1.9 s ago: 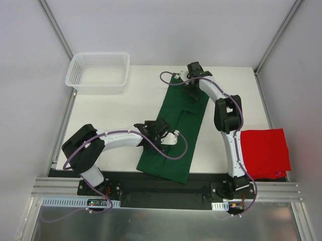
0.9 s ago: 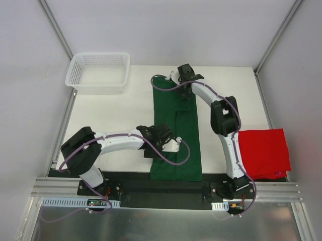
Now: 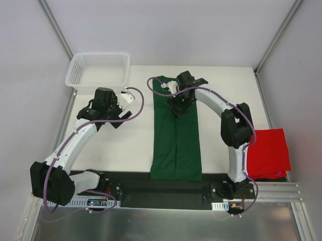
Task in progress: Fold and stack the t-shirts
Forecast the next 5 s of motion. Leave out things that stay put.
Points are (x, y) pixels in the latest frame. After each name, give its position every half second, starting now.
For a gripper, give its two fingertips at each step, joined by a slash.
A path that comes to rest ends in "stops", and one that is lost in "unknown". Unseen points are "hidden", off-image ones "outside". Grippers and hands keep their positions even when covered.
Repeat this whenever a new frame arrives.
green t-shirt: (176, 131) (176, 130) (176, 130) (173, 125) (171, 121) stops
robot's left gripper: (107, 105)/(120, 119) (100, 114)/(114, 126) (99, 116)/(113, 128) (99, 117)/(113, 129) (99, 118)/(114, 130) (117, 116)/(129, 128) (126, 128)/(136, 136) (100, 113)/(117, 118) (98, 116)/(116, 118) (101, 120)/(118, 122) (101, 119)/(119, 121)
robot's right gripper: (176, 117)/(185, 106) (170, 120)/(176, 107) (168, 117)/(174, 104) (164, 110)/(169, 97) (169, 111)/(175, 98) (190, 127)/(200, 116) (198, 134)/(207, 131) (210, 118)/(225, 111) (215, 120)/(231, 114) (215, 122)/(232, 118) (211, 121)/(227, 117)

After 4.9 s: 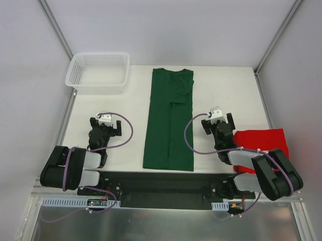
robot's left gripper: (102, 119)/(119, 121) (101, 119)/(119, 121) (99, 115)/(116, 116) (101, 116)/(118, 117) (101, 116)/(118, 117) (102, 116)/(119, 117) (102, 116)/(119, 118) (99, 117)/(116, 117) (93, 74)/(114, 72) (110, 89)/(125, 91) (129, 88)/(136, 89)
robot's right gripper: (210, 121)/(226, 117) (218, 121)/(235, 119) (221, 118)/(238, 118) (220, 119)/(237, 119) (220, 119)/(237, 119) (220, 119)/(237, 119) (220, 119)/(237, 119) (220, 119)/(237, 119) (221, 79)/(243, 76) (203, 88)/(214, 85) (208, 79)/(208, 85)

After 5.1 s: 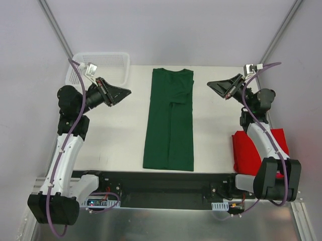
robot's left gripper: (129, 88)/(131, 89) (130, 91)/(135, 89) (129, 118)/(136, 115) (129, 145)/(138, 139) (135, 157)/(143, 148) (138, 159)/(147, 150) (143, 161)/(151, 154) (144, 161)/(153, 154) (145, 162)/(153, 156) (144, 163)/(152, 158) (143, 164)/(152, 158)
robot's right gripper: (208, 82)/(208, 83) (204, 88)/(208, 92) (202, 119)/(208, 121) (199, 147)/(208, 152) (195, 158)/(202, 164) (194, 158)/(200, 163) (187, 165)/(194, 168) (183, 163)/(191, 166) (181, 164)/(191, 167) (181, 165)/(191, 169) (184, 164)/(194, 169)

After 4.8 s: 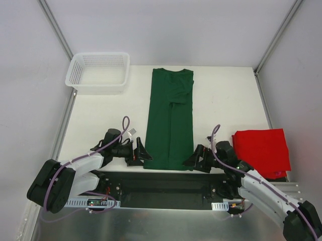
robot's right gripper: (183, 164)/(192, 168) (185, 163)/(194, 168) (186, 160)/(195, 165) (184, 164)/(194, 170) (184, 166)/(193, 171) (188, 170)/(194, 173) (189, 170)/(195, 172) (188, 166)/(192, 167) (190, 164)/(195, 165) (191, 165)/(194, 166) (189, 168)/(193, 169)

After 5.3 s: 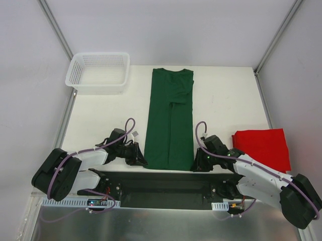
green t-shirt: (171, 121) (171, 121) (171, 119) (171, 116) (171, 112) (171, 107) (171, 105) (171, 104) stops
robot's left gripper: (147, 164)/(148, 163) (147, 164)/(147, 163) (149, 159)/(150, 159) (151, 147)/(151, 147) (152, 139)/(153, 139) (153, 129)/(153, 129) (153, 124)/(154, 124) (153, 115)/(153, 115) (153, 113)/(153, 112) (153, 109)/(153, 109) (151, 105)/(151, 105)
robot's right gripper: (191, 170)/(193, 170) (194, 170)/(194, 170) (192, 167)/(192, 167) (192, 157)/(192, 157) (191, 145)/(191, 145) (194, 136)/(194, 136) (196, 126)/(196, 125) (195, 118)/(195, 118) (194, 114)/(195, 114) (194, 109)/(194, 109) (193, 107)/(193, 107)

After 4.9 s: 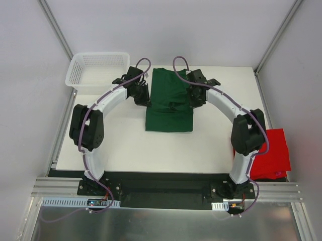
robot's left gripper: (151, 105)/(151, 105) (152, 104)/(153, 104) (154, 102)/(155, 102) (155, 102)/(155, 101) (155, 102)/(155, 102) (149, 104)/(161, 103) (147, 103)/(163, 102) (143, 117)/(159, 116) (146, 116)/(158, 112) (145, 121)/(158, 117) (145, 125)/(158, 121)
robot's right gripper: (193, 107)/(193, 107) (193, 106)/(194, 106) (194, 107)/(194, 107) (193, 105)/(193, 105) (193, 105)/(193, 105) (188, 106)/(198, 105) (185, 108)/(200, 106) (182, 119)/(198, 118) (185, 120)/(199, 123) (189, 127)/(197, 128) (188, 126)/(194, 127)

